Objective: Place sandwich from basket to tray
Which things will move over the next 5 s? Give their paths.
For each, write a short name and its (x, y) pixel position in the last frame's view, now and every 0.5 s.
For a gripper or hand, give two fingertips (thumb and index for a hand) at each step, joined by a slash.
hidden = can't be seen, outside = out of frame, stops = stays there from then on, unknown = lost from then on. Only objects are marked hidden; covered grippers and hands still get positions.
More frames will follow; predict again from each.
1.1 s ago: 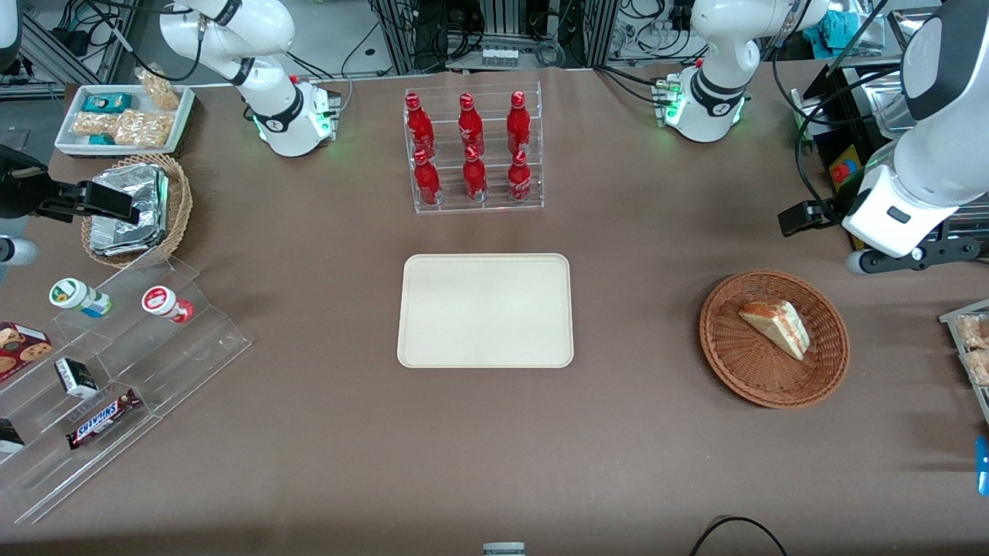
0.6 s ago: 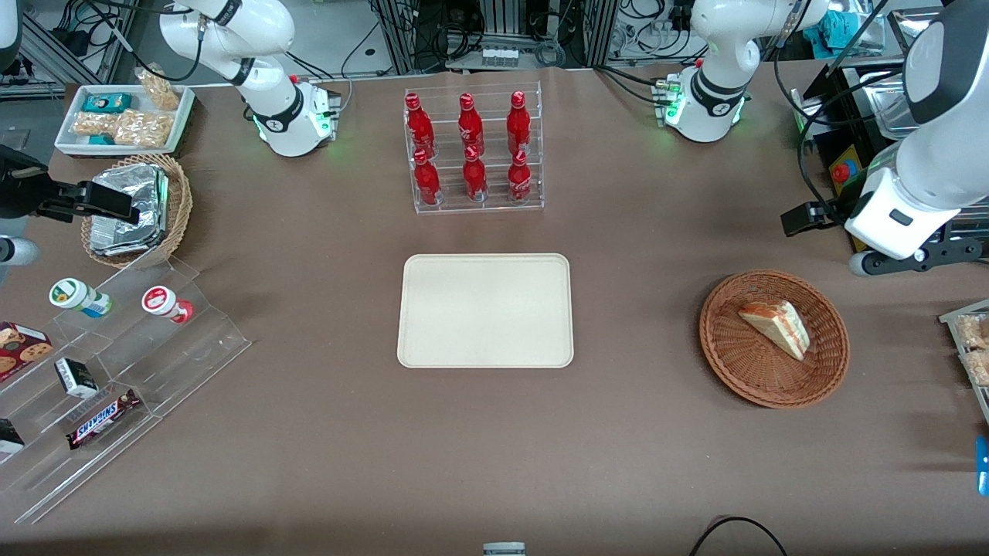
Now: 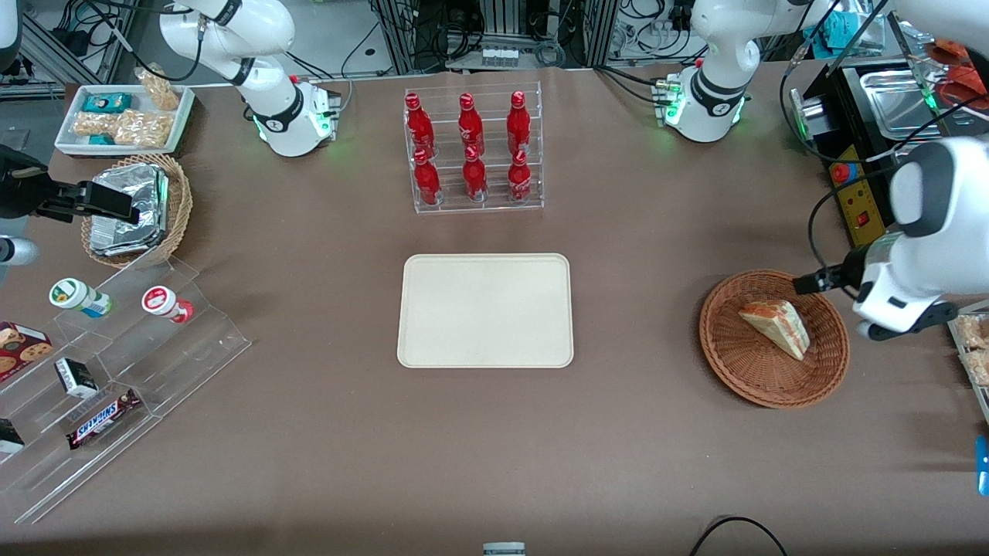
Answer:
triangular sandwich: (777, 327) (777, 327) (777, 327) (777, 330) (777, 332) (776, 332) (776, 330) (776, 331) (769, 345) (731, 335) (627, 324)
gripper: (798, 283)/(847, 268) (770, 312)/(808, 294) (766, 316)/(798, 294) (774, 330)/(801, 303) (774, 334)/(797, 302) (778, 346)/(795, 310) (775, 349)/(789, 313) (767, 347)/(780, 312) (767, 346)/(771, 335) (731, 326)/(736, 321) (619, 290)/(627, 288)

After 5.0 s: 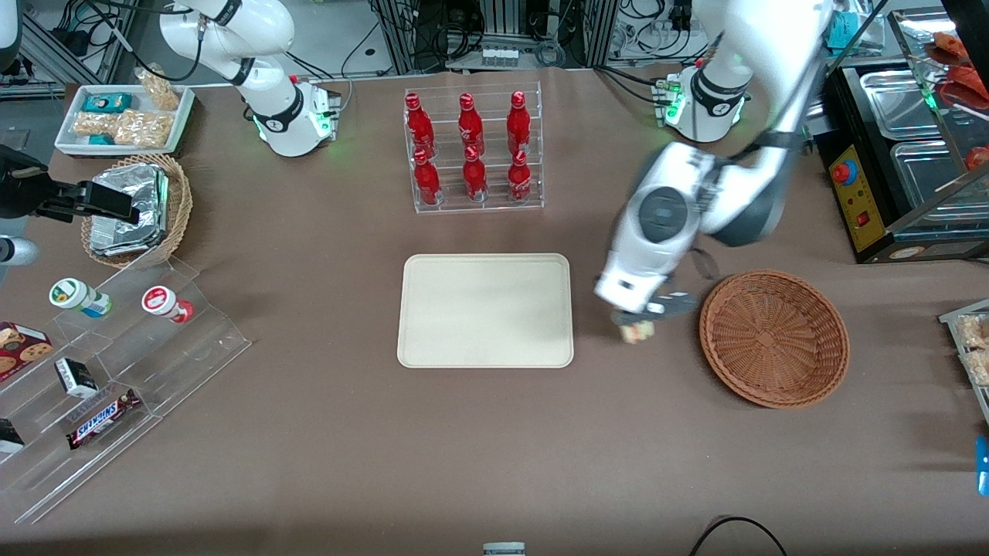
triangular sandwich: (635, 326) (520, 299) (490, 298) stops
human hand: outside outside outside outside outside outside (649, 54)/(655, 63) outside (124, 43)/(127, 54) outside outside
gripper: (628, 292)/(635, 290) (513, 269)/(522, 269) (484, 280)/(501, 280) (466, 281)/(506, 278) (510, 271)/(556, 263) (671, 225)/(726, 217) (827, 191)/(890, 179) (824, 188)/(890, 177) (830, 197)/(892, 186) (823, 200)/(885, 189) (820, 207)/(882, 196)

